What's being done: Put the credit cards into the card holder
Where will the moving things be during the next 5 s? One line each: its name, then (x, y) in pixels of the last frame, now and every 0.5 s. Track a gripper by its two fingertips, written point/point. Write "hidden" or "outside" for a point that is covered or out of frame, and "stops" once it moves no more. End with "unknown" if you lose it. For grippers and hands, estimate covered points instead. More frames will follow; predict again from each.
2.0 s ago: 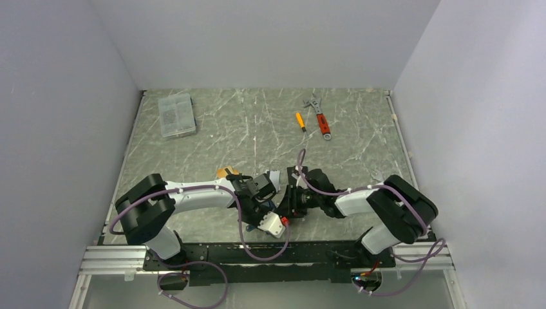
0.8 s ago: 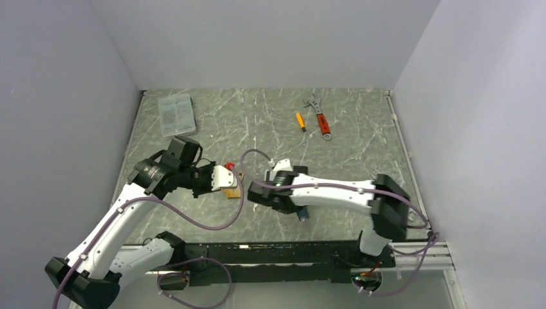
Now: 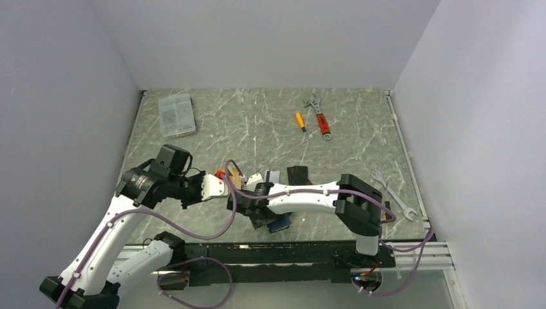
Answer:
robot's left gripper: (210, 196)/(210, 198) (221, 197)/(220, 202) (250, 214)/(248, 218) (271, 214)/(268, 218) (275, 215)/(272, 219) (278, 219)/(275, 222) (276, 221)/(274, 223) (276, 221)/(275, 222) (272, 223)/(271, 224) (270, 223)/(268, 225) (274, 219)/(272, 220)
robot's right gripper: (263, 221)/(278, 214) (279, 197)/(292, 195) (288, 205)/(297, 205) (295, 208)/(296, 208) (299, 212)/(299, 212) (302, 208)/(302, 208) (299, 209)/(299, 209) (285, 212)/(285, 212) stops

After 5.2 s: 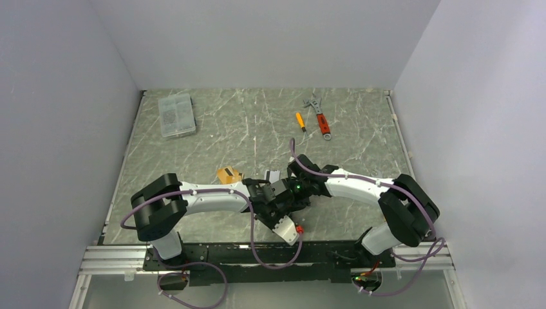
robot's left gripper: (274, 219)/(273, 220) (274, 219)/(273, 220) (274, 219)/(273, 220) (273, 219)/(273, 220) (273, 219)/(273, 220) (273, 219)/(273, 220) (274, 219)/(273, 219) (271, 217)/(271, 217) (264, 214)/(264, 214) (263, 216)/(263, 216) (267, 214)/(267, 214)
robot's right gripper: (284, 211)/(285, 211) (283, 211)/(287, 211) (286, 210)/(286, 210) (284, 208)/(284, 208) (283, 209)/(283, 209) (279, 210)/(280, 210) (282, 212)/(282, 212) (281, 212)/(281, 213) (277, 211)/(277, 211) (279, 207)/(292, 208) (287, 202)/(300, 204)

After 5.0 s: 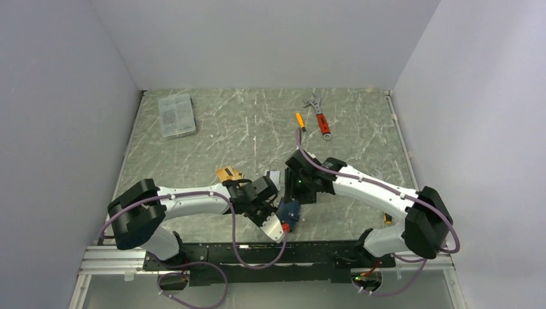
robot's right gripper: (285, 201)/(299, 202) (292, 211)/(304, 214) (281, 201)/(291, 204) (286, 197)/(300, 199) (283, 206)/(295, 205) (284, 208)/(294, 206) (288, 208)/(290, 207) (290, 207)/(290, 207) (286, 207)/(286, 207) stops

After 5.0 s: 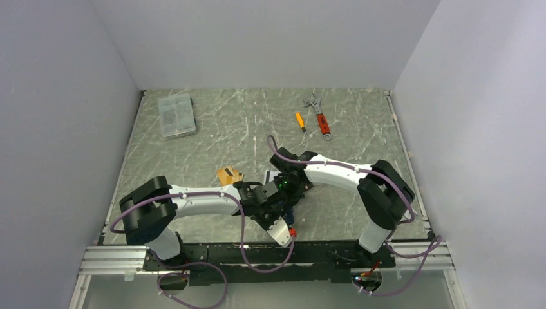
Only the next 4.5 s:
robot's left gripper: (272, 219)/(272, 219) (272, 219)/(272, 219) (272, 219)/(272, 219) (269, 216)/(269, 216) (254, 189)/(253, 189) (212, 163)/(217, 188) (184, 154)/(201, 175) (193, 173)/(211, 186) (190, 160)/(210, 172) (180, 151)/(202, 159)
robot's right gripper: (284, 209)/(284, 209) (283, 210)/(284, 210) (281, 213)/(282, 213) (281, 213)/(281, 213) (281, 216)/(281, 216) (269, 206)/(281, 205) (257, 166)/(279, 162) (347, 153)/(371, 162) (370, 159)/(391, 172) (359, 151)/(381, 161)

